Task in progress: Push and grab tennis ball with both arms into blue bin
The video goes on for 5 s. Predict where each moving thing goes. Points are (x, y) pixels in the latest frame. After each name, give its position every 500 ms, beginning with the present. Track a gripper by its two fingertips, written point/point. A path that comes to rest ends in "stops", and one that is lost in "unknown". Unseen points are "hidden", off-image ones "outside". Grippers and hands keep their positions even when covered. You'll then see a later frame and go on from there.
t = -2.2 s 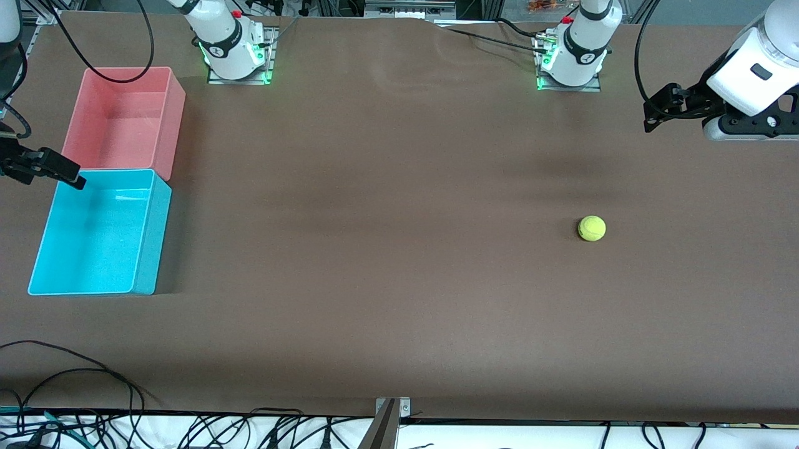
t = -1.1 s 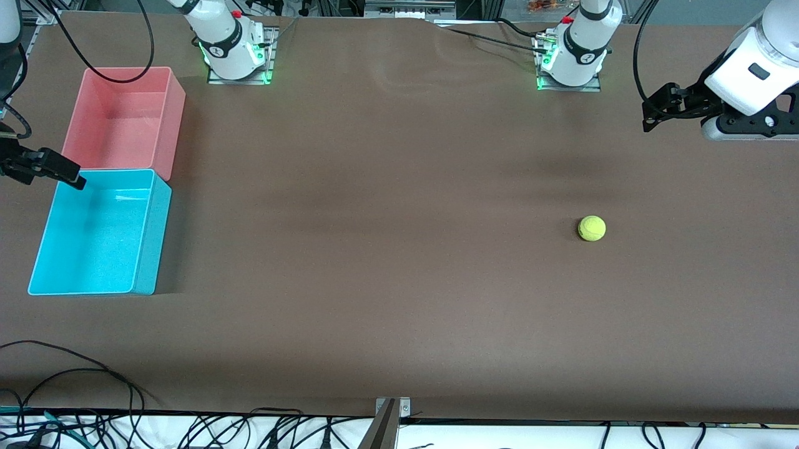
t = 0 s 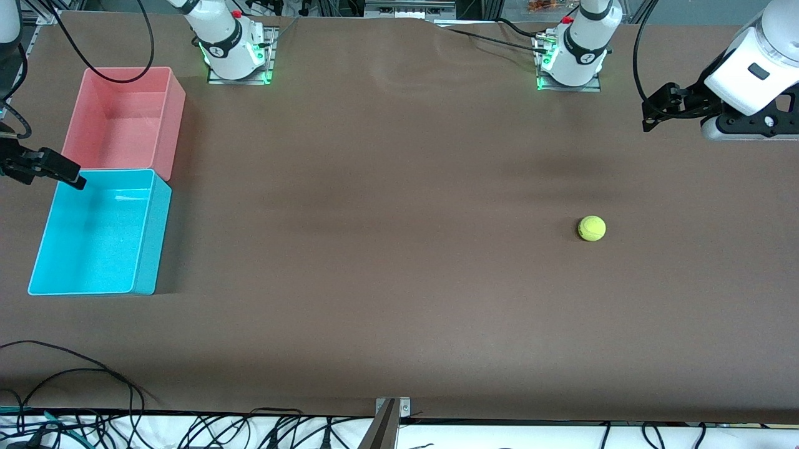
robot's left gripper: (647, 126)/(700, 126) (648, 126)/(700, 127) (646, 129)/(698, 129) (636, 143)/(686, 143) (627, 165)/(672, 164) (625, 181)/(667, 178) (602, 197)/(639, 194) (593, 208)/(628, 205) (588, 213)/(619, 211) (595, 212)/(603, 213) (605, 213)/(605, 213)

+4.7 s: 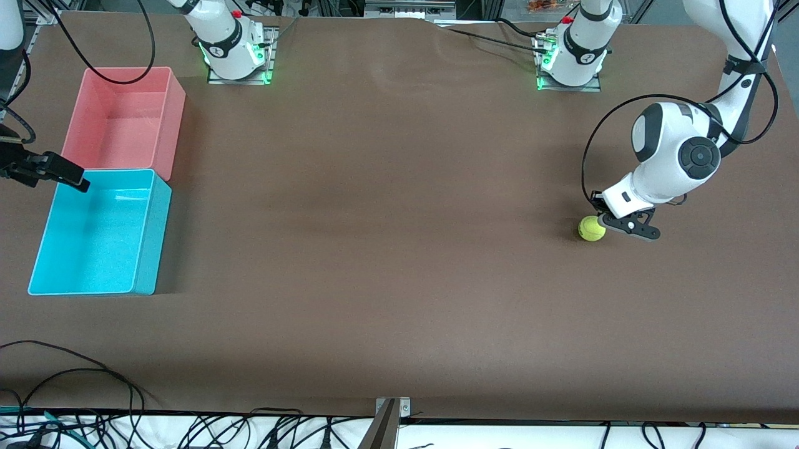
yellow tennis ball: (592, 228) (592, 228) (592, 228) (592, 228) (592, 228) (592, 228) (520, 241) (443, 255) (365, 269) (296, 284) (235, 300)
robot's left gripper: (600, 213)/(601, 213) (610, 213)/(610, 213) (621, 223)/(621, 223) (617, 226)/(617, 227) (612, 230)/(612, 230) (609, 229)/(609, 230) (557, 234)/(557, 235) (551, 233)/(551, 234) (562, 234)/(563, 237) (578, 224)/(591, 245) (600, 204)/(623, 235)
robot's right gripper: (38, 183)/(84, 187) (38, 183)/(84, 187) (38, 183)/(85, 187) (41, 183)/(86, 188) (41, 184)/(85, 188) (41, 184)/(85, 188) (41, 184)/(85, 189) (41, 184)/(86, 189) (57, 198)/(101, 202) (121, 252)/(158, 254) (174, 282)/(205, 280)

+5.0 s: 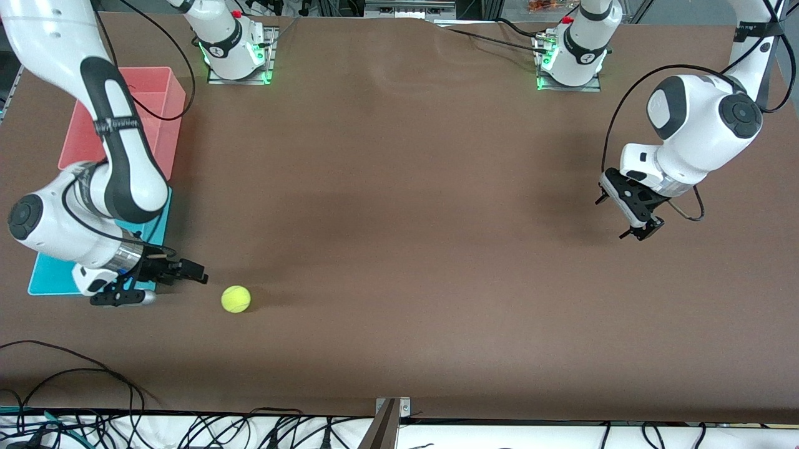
yellow tennis ball: (236, 299) (212, 308) (205, 311) (205, 312) (205, 312) (204, 312) (204, 312) (207, 312) (201, 313) (171, 304) (131, 280)
robot's left gripper: (600, 204)/(622, 235) (620, 204)/(648, 234) (625, 204)/(656, 232) (636, 197)/(670, 223) (651, 174)/(689, 197) (684, 145)/(730, 168) (668, 128)/(722, 143) (664, 135)/(719, 139) (667, 147)/(719, 146) stops
robot's right gripper: (173, 282)/(205, 279) (193, 307)/(219, 296) (194, 309)/(221, 298) (186, 313)/(215, 297) (175, 312)/(209, 301) (179, 313)/(214, 310) (185, 318)/(219, 316) (193, 318)/(223, 316) (193, 319)/(216, 318) (164, 311)/(189, 310) (111, 284)/(139, 282)

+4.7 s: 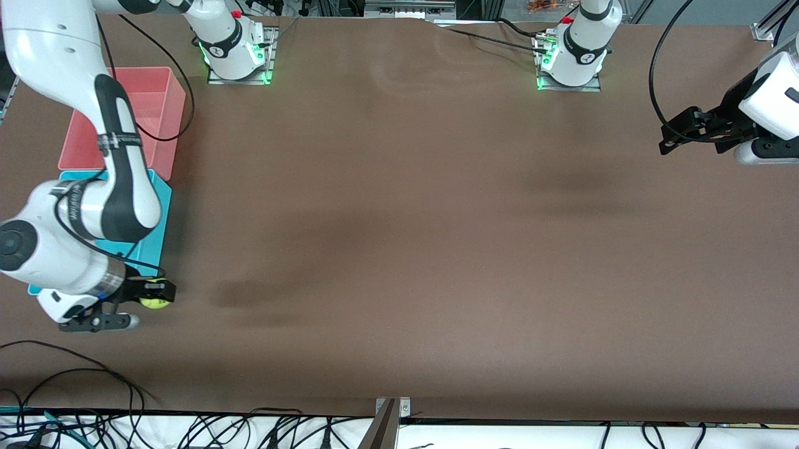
yellow tennis ball: (155, 293) (114, 272) (93, 249) (91, 226) (82, 211) (79, 201) (88, 202) (94, 205) (98, 206) stops
robot's right gripper: (144, 299)/(170, 298) (98, 273)/(125, 270) (71, 260)/(98, 258) (84, 231)/(108, 229) (82, 211)/(107, 210) (70, 206)/(94, 207) (81, 209)/(104, 209) (86, 209)/(109, 209) (81, 209)/(113, 209) (77, 214)/(112, 214) (51, 216)/(90, 215)

